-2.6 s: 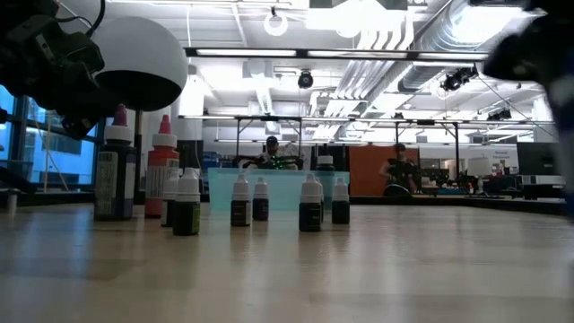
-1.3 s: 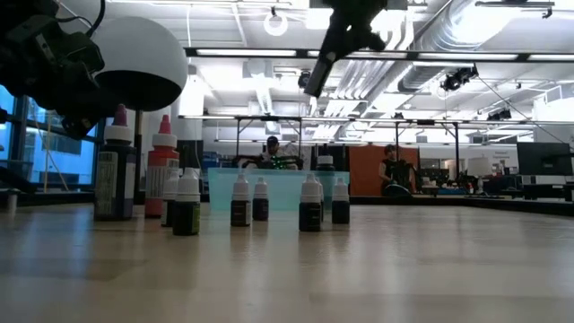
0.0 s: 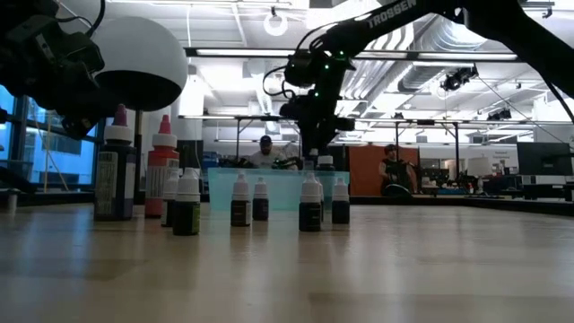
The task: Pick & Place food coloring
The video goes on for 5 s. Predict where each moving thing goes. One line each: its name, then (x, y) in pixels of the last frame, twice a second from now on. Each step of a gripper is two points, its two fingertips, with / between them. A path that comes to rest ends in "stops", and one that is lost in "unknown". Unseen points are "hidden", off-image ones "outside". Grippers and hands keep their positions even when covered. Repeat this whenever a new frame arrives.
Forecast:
right gripper: (304, 158)/(317, 159) (305, 162)/(318, 162) (306, 166)/(319, 166) (306, 168)/(320, 168) (301, 165)/(323, 166) (321, 137)/(339, 142) (347, 102)/(359, 112) (372, 68)/(378, 83) (365, 108)/(371, 112) (351, 143)/(357, 147) (338, 172)/(344, 177)

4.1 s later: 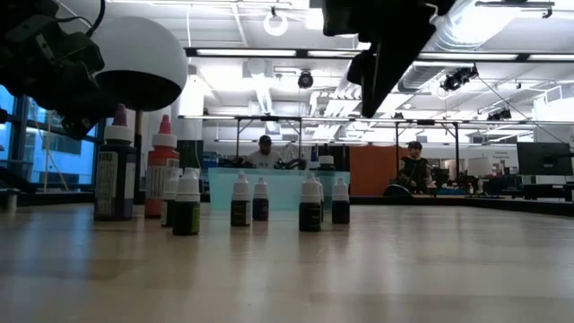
small white-capped dropper bottle: (341, 202) (341, 202) (341, 202) (341, 202) (341, 202) (341, 202) (341, 202) (341, 202) (347, 199) (324, 125) (302, 61)
right gripper: (363, 116)/(370, 118) (348, 150)/(354, 154) (337, 173)/(344, 178) (336, 179)/(344, 184) (334, 185)/(344, 190) (335, 189)/(343, 194) (336, 193)/(343, 197) (338, 197)/(343, 200) (344, 196)/(349, 199) (321, 121)/(327, 124) (300, 54)/(308, 58)

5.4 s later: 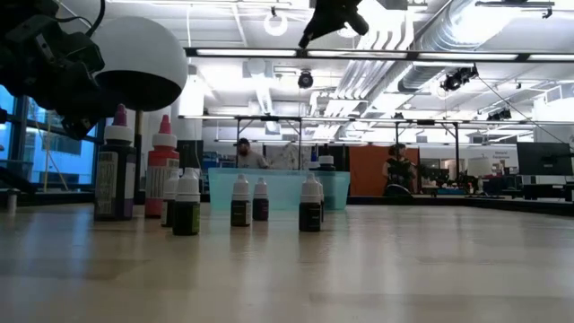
small white-capped dropper bottle: (307, 38) (297, 82) (288, 126) (290, 155) (304, 161) (306, 164) (299, 167) (284, 172) (272, 181) (274, 190) hidden
right gripper: (304, 33)/(311, 37) (294, 77)/(301, 80) (284, 122)/(292, 123) (286, 151)/(294, 153) (300, 157)/(309, 158) (303, 160)/(313, 160) (295, 164)/(306, 164) (280, 168)/(289, 168) (268, 175)/(277, 176) (271, 188)/(280, 189) (272, 192)/(284, 192)

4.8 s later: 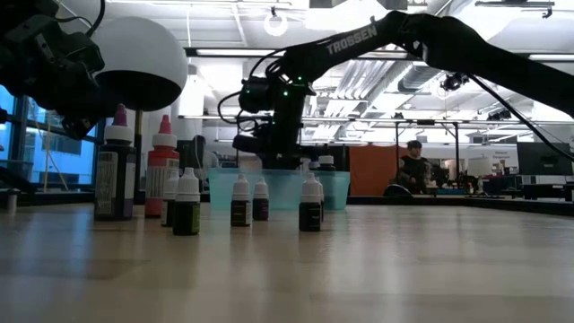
right gripper: (274, 192)/(283, 192) (269, 192)/(287, 193) (265, 183)/(284, 185) (264, 133)/(281, 138) (275, 73)/(287, 81) (321, 83)/(329, 89) (349, 106)/(355, 110) (317, 170)/(325, 174) (312, 184)/(321, 189) (311, 184)/(320, 189) (313, 193)/(321, 197)

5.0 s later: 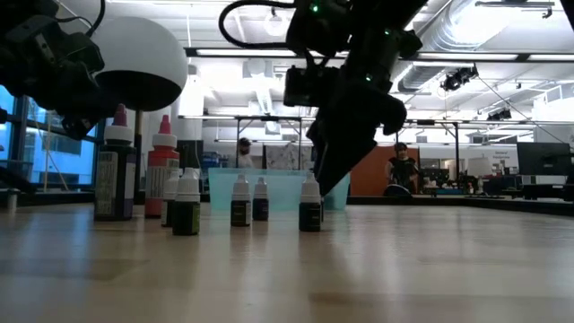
small white-capped dropper bottle: (317, 201) (317, 201) (317, 201) (315, 198) (313, 190) (310, 182) (306, 137) (294, 71) (280, 18) (279, 30) (279, 42)
right gripper: (313, 193)/(321, 197) (314, 195)/(321, 198) (315, 195)/(320, 198) (313, 191)/(318, 194) (310, 183)/(315, 186) (306, 175)/(312, 178) (303, 129)/(309, 132) (293, 63)/(300, 67) (280, 10)/(287, 15) (279, 23)/(286, 28) (277, 37)/(285, 41)

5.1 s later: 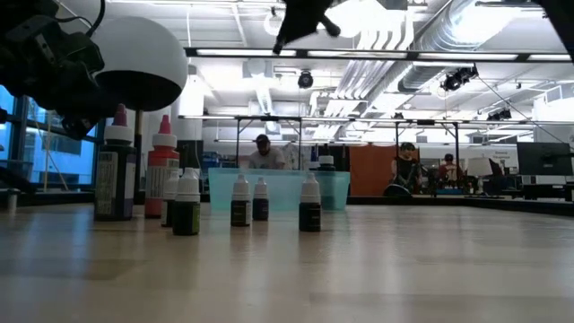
small white-capped dropper bottle: (279, 45) (269, 102) (283, 140) (302, 169) (309, 188) hidden hidden hidden hidden hidden hidden
right gripper: (277, 39)/(284, 43) (267, 96)/(274, 99) (279, 134)/(288, 136) (298, 165)/(307, 166) (304, 185)/(313, 186) (303, 188)/(312, 189) (303, 188)/(312, 189) (303, 188)/(312, 189) (302, 188)/(313, 189) (299, 184)/(315, 186) (298, 161)/(313, 163)

